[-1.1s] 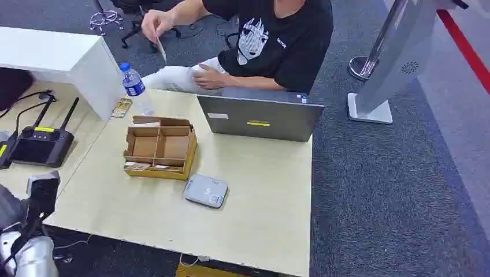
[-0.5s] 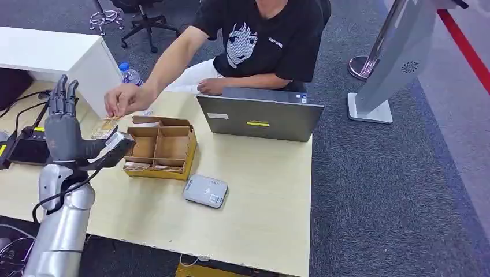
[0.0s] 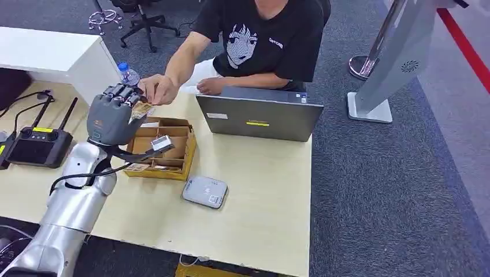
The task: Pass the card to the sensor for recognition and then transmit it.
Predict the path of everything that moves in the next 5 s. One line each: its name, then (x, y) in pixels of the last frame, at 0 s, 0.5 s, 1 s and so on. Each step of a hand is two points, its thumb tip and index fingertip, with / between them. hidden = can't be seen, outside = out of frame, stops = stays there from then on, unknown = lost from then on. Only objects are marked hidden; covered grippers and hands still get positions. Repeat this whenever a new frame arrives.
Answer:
yellow printed card: (139, 112) (165, 136) (194, 167) (204, 180) (206, 184) (204, 181) (187, 140) (171, 113) (185, 96) (187, 107) (188, 109)
robot hand: (145, 116)/(141, 98) (165, 144)/(164, 129) (192, 174)/(195, 161) (206, 184)/(207, 175) (205, 189)/(209, 179) (204, 187)/(207, 177) (185, 146)/(189, 135) (169, 124)/(171, 110) (182, 160)/(190, 121) (178, 186)/(192, 150) (168, 191)/(181, 155)
human hand on the left: (155, 103)/(149, 101) (173, 116)/(155, 121) (174, 116)/(155, 124) (163, 108)/(150, 114) (157, 108)/(147, 112) (152, 106)/(145, 108) (159, 102)/(163, 109) (171, 107)/(163, 106) (185, 90)/(182, 99) (191, 93)/(185, 100) outside
human hand on the right: (201, 80)/(197, 86) (201, 82)/(197, 88) (204, 84)/(198, 90) (207, 84)/(201, 91) (208, 85)/(202, 92) (210, 84)/(204, 92) (208, 84)/(202, 92) (207, 83)/(201, 91) (206, 82)/(200, 90) (214, 80)/(208, 90) outside

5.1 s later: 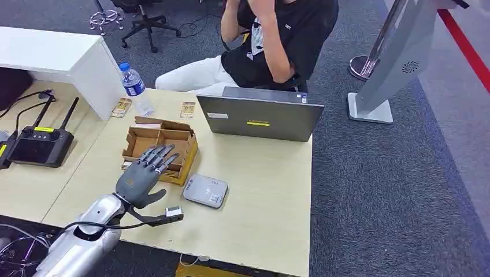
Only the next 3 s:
yellow printed card: (135, 167) hidden (135, 167) (145, 155) (156, 132) (158, 116) (177, 104)
robot hand: (165, 191)/(178, 155) (162, 188)/(172, 152) (165, 190)/(173, 154) (163, 168)/(167, 147) (162, 135)/(161, 128) (164, 117)/(162, 110) (147, 138)/(134, 107)
human hand on the left: outside outside outside outside outside (173, 101)/(162, 99) (186, 103)/(170, 106)

